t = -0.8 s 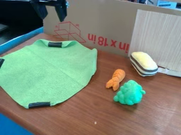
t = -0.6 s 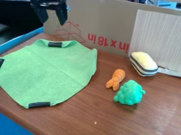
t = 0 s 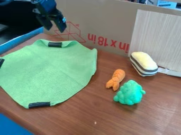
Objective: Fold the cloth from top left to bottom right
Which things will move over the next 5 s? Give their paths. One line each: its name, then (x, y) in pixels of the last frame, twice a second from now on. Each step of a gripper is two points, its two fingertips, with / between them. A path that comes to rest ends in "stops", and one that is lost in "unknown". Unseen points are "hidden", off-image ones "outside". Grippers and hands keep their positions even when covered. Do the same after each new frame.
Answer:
green cloth with black tape: (48, 72) (48, 72) (48, 72) (48, 72) (48, 71) (48, 71) (48, 69) (48, 70) (50, 62) (50, 66) (50, 71)
black robot gripper: (49, 30)/(62, 32) (42, 36)/(57, 38) (40, 39)/(55, 42) (41, 42)/(56, 44) (45, 44)/(59, 47) (48, 46)/(62, 48) (49, 45)/(62, 47) (51, 46)/(62, 46) (46, 30)/(58, 29) (46, 41)/(58, 41) (47, 51)/(59, 53)

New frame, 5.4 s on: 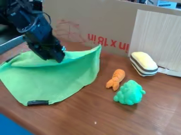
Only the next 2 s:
green cloth with black tape: (49, 74) (50, 79) (50, 83) (53, 88) (58, 91)
black robot gripper: (48, 60)/(60, 63) (49, 76)/(59, 79) (50, 92)/(58, 96) (48, 93)/(59, 99) (43, 82)/(62, 92)

